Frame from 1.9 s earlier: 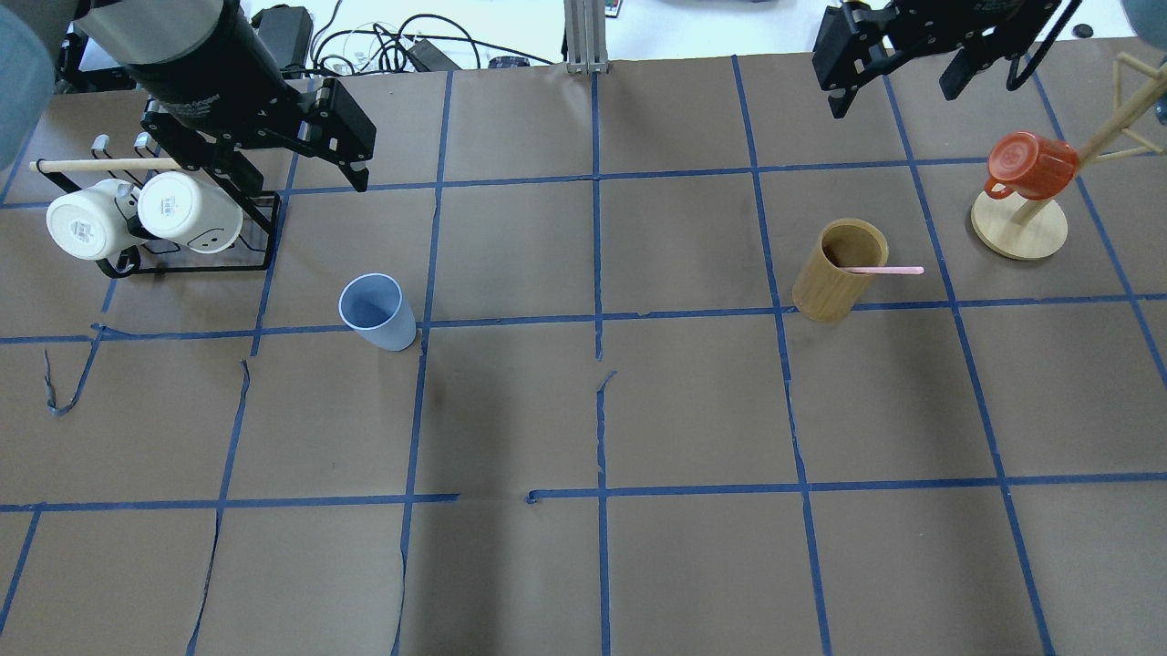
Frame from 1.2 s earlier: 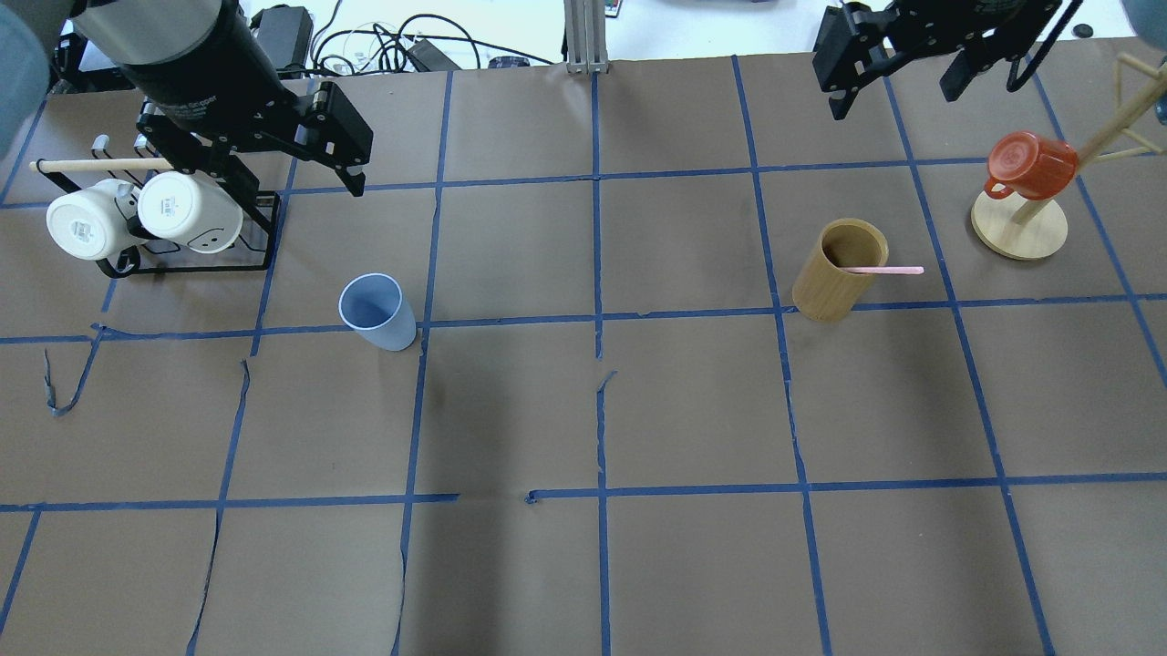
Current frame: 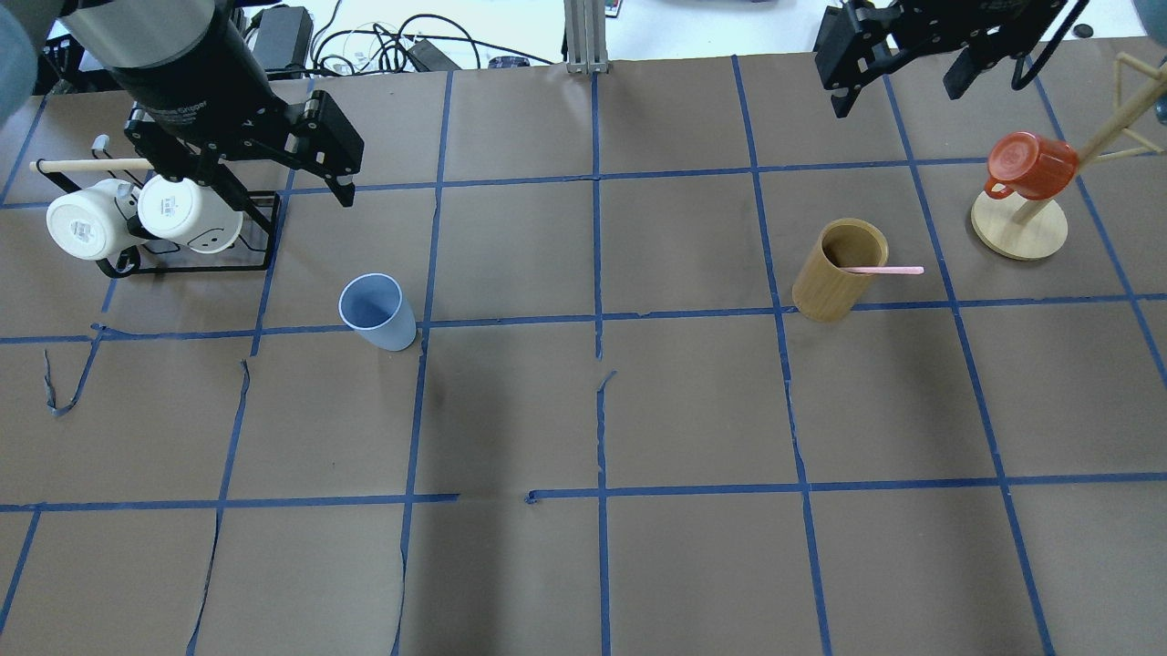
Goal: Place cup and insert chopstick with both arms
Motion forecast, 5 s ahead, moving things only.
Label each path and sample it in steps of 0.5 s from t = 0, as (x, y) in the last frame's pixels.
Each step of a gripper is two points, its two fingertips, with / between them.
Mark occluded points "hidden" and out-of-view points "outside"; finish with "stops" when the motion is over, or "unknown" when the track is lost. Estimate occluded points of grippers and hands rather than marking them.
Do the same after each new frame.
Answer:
light blue cup: (377, 312) (377, 312) (377, 312) (377, 312) (377, 312) (377, 312) (377, 312) (377, 309) (376, 292) (472, 297) (559, 297)
robot's left gripper: (248, 204)/(347, 198) (248, 204)/(347, 198) (248, 204)/(347, 199) (248, 206)/(345, 201) (295, 230)/(379, 226) (343, 267)/(414, 266) (361, 292)/(423, 291) (387, 298)/(410, 298) (399, 276)/(403, 275) (489, 271)/(493, 271) (587, 275)/(590, 275)
robot's right gripper: (841, 108)/(945, 91) (842, 109)/(946, 93) (842, 111)/(946, 94) (832, 119)/(934, 105) (829, 136)/(926, 123) (844, 162)/(935, 147) (878, 215)/(963, 201) (865, 262)/(940, 243) (863, 276)/(929, 255) (870, 279)/(916, 264) (884, 282)/(901, 277)

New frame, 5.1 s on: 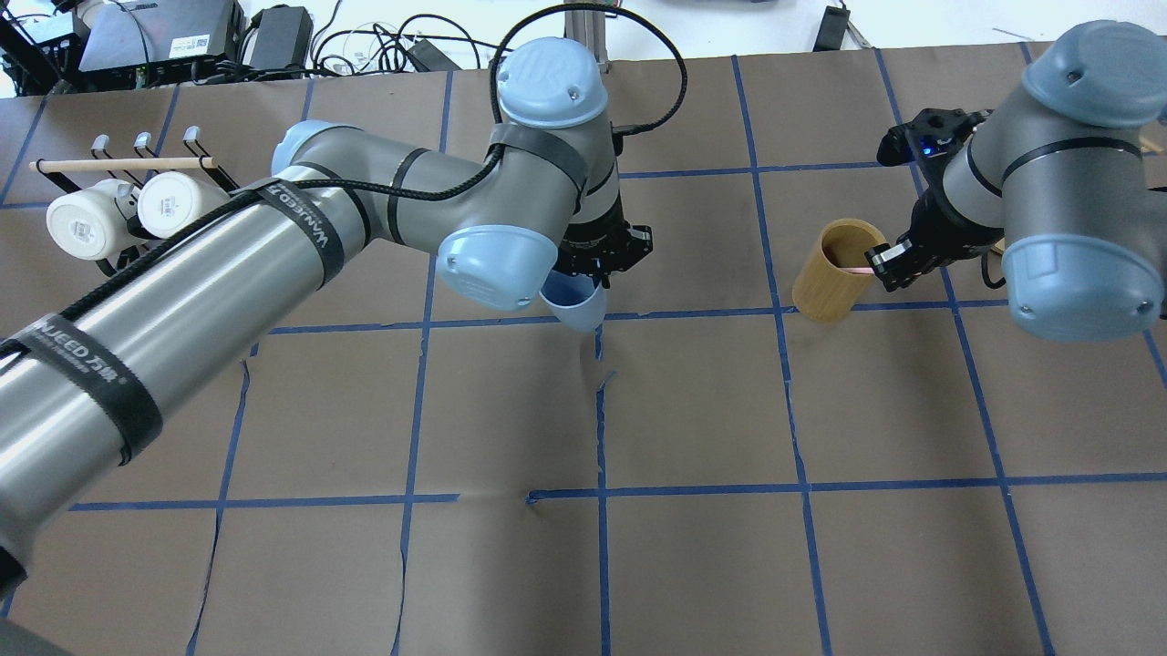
light blue cup: (574, 297) (592, 323) stops
pink chopstick: (877, 270) (875, 261) (883, 232) (913, 187) (827, 206) (712, 251) (640, 277) (616, 293) (598, 304) (592, 312) (588, 324)
robot's left gripper: (599, 278)/(602, 277) (616, 307)/(619, 307) (593, 308)/(639, 305) (532, 235)/(610, 226) (398, 197)/(488, 187) (306, 189)/(400, 176) (300, 194)/(394, 179) stops
robot's right gripper: (887, 282)/(900, 278) (897, 275)/(904, 273) (922, 235)/(930, 233) (958, 185)/(967, 183) (837, 206)/(847, 205) (690, 268)/(700, 268) (635, 292)/(644, 293) (613, 301)/(622, 302) (596, 315)/(605, 315) (585, 325)/(593, 325) (586, 327)/(595, 327)

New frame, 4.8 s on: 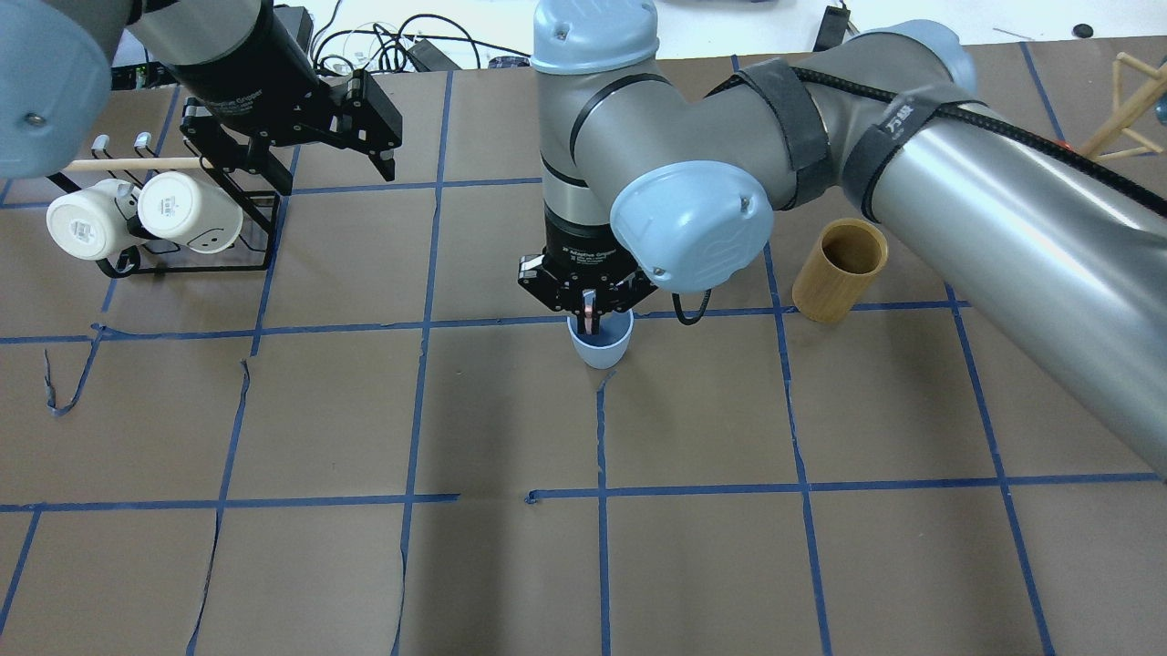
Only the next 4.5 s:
pink chopstick: (589, 317) (588, 336) stops
robot's right gripper: (586, 327)/(594, 327) (574, 315)/(602, 316) (584, 229)/(652, 229) (705, 133)/(797, 126) (732, 117)/(827, 110) (772, 116)/(868, 107) (810, 122)/(907, 110) (818, 122)/(917, 108) stops

